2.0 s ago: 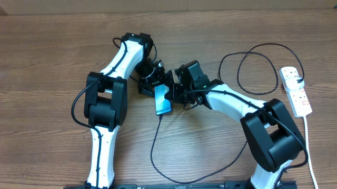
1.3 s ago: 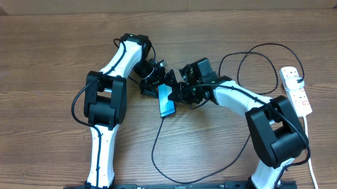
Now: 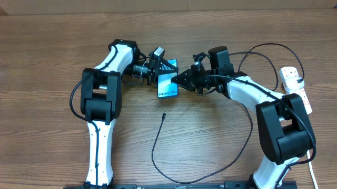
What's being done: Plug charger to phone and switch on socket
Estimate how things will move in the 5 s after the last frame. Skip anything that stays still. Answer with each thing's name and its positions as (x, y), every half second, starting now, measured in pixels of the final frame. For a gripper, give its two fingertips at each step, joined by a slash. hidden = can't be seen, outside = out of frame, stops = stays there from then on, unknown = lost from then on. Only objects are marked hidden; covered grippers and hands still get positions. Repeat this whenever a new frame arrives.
robot's left gripper: (177, 80)/(178, 70) (177, 77)/(178, 74) (178, 76)/(178, 74) (178, 79)/(178, 76) (175, 77)/(175, 75) (175, 76)/(175, 76) (175, 76)/(175, 76) (175, 79)/(176, 78) (175, 80)/(176, 79) (176, 82)/(177, 81) (175, 84)/(176, 82)
robot's right gripper: (174, 81)/(174, 81) (175, 79)/(175, 79) (176, 79)/(176, 79) (177, 82)/(178, 83) (175, 84)/(175, 84) (172, 88)/(174, 90) (165, 93)/(166, 94) (167, 97)/(168, 97) (168, 99)/(168, 99) (170, 100)/(170, 100) (171, 101)/(171, 101)

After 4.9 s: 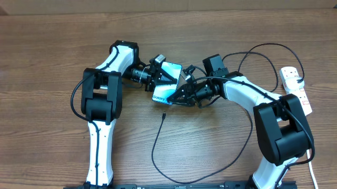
Galaxy phone with blue screen: (167, 83) (168, 83) (170, 85) (171, 85) (174, 88) (177, 90) (179, 92) (179, 91) (170, 80) (150, 68) (139, 66)
robot's left gripper: (175, 84)/(176, 82) (175, 84)/(176, 83) (176, 86)/(176, 84) (176, 85)/(176, 85) (173, 88)/(173, 88) (180, 92)/(180, 92) (186, 93)/(186, 93) (185, 94)/(185, 94) (178, 81)/(178, 81) (154, 65)/(154, 65) (143, 65)/(143, 65)
robot's right gripper: (170, 101)/(170, 101) (172, 101)/(172, 101) (175, 101)/(175, 101) (176, 101)/(176, 101) (186, 86)/(190, 90) (191, 86)/(191, 86) (192, 86)/(192, 86) (195, 93)/(195, 93) (202, 92)/(202, 92) (176, 112)/(189, 113) (161, 112)/(174, 113)

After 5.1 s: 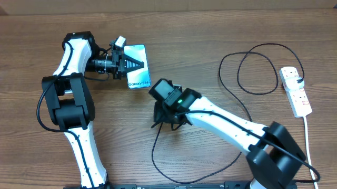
black charger cable plug: (164, 117) (164, 117) (164, 117) (164, 117) (164, 117) (164, 117) (195, 99) (203, 101) stops
robot's right gripper: (158, 115)/(174, 117) (149, 114)/(174, 116) (154, 116)/(172, 118) (161, 116)/(172, 118) (164, 116)/(169, 117) (165, 117)/(167, 118) (198, 96)/(199, 97) (198, 99)/(209, 102) (202, 104)/(210, 108) (200, 101)/(204, 103) (198, 99)/(205, 103)

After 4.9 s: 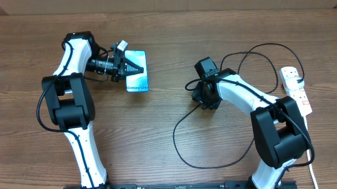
Galaxy phone with blue screen: (136, 71) (136, 71) (136, 71) (137, 69) (139, 69) (141, 68) (146, 63) (151, 59) (156, 59) (161, 61) (161, 61)
black charger cable plug: (202, 102) (201, 101) (200, 101) (200, 101) (198, 99) (197, 98) (194, 94) (183, 98) (167, 102) (164, 95) (164, 92)
robot's left gripper: (143, 71)/(143, 71) (142, 71)/(142, 71) (142, 71)/(142, 71) (143, 69)/(143, 69) (143, 70)/(143, 70) (145, 71)/(145, 71) (152, 61)/(152, 61) (155, 55)/(155, 55) (166, 59)/(166, 59) stops
robot's right gripper: (198, 99)/(205, 104) (198, 97)/(205, 101) (202, 99)/(202, 99) (201, 99)/(201, 99) (201, 98)/(201, 98) (198, 98)/(198, 98) (194, 92)/(194, 92) (180, 106)/(180, 106) (168, 105)/(168, 105) (166, 98)/(166, 98) (165, 95)/(165, 95)

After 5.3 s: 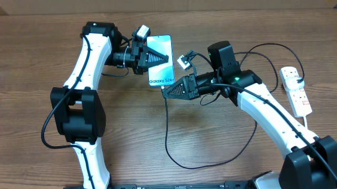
Galaxy phone with blue screen: (161, 60) (161, 60) (161, 60) (160, 60) (159, 59) (159, 58) (157, 58) (156, 58) (155, 56) stops
black charger cable plug: (163, 91) (163, 91) (163, 91) (163, 90) (162, 89) (162, 88) (160, 87) (159, 86) (158, 85) (157, 84) (162, 88)
robot's right gripper: (165, 95)/(165, 95) (165, 95)/(165, 95) (165, 95)/(165, 95) (165, 95)/(165, 95) (164, 92)/(164, 92) (164, 92)/(164, 92) (163, 90)/(163, 90) (161, 88)/(161, 88) stops

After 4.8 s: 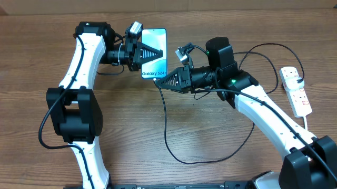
Galaxy phone with blue screen: (154, 54) (158, 56) (152, 58) (149, 59) stops
black charger cable plug: (156, 82) (170, 96) (201, 100) (214, 103) (214, 106) (214, 107) (212, 107) (210, 107) (213, 109) stops
robot's left gripper: (162, 55)/(162, 55) (166, 58)/(166, 58) (157, 60)/(157, 60) (156, 61)/(156, 61) stops
robot's right gripper: (159, 83)/(159, 83) (170, 95)/(170, 95) (204, 101)/(204, 101) (217, 103)/(217, 103) (216, 108)/(216, 108) (212, 106)/(214, 107) (209, 105)/(216, 106) (210, 105)/(210, 105) (206, 107)/(216, 108) (203, 109)/(217, 111) (206, 109)/(213, 111)

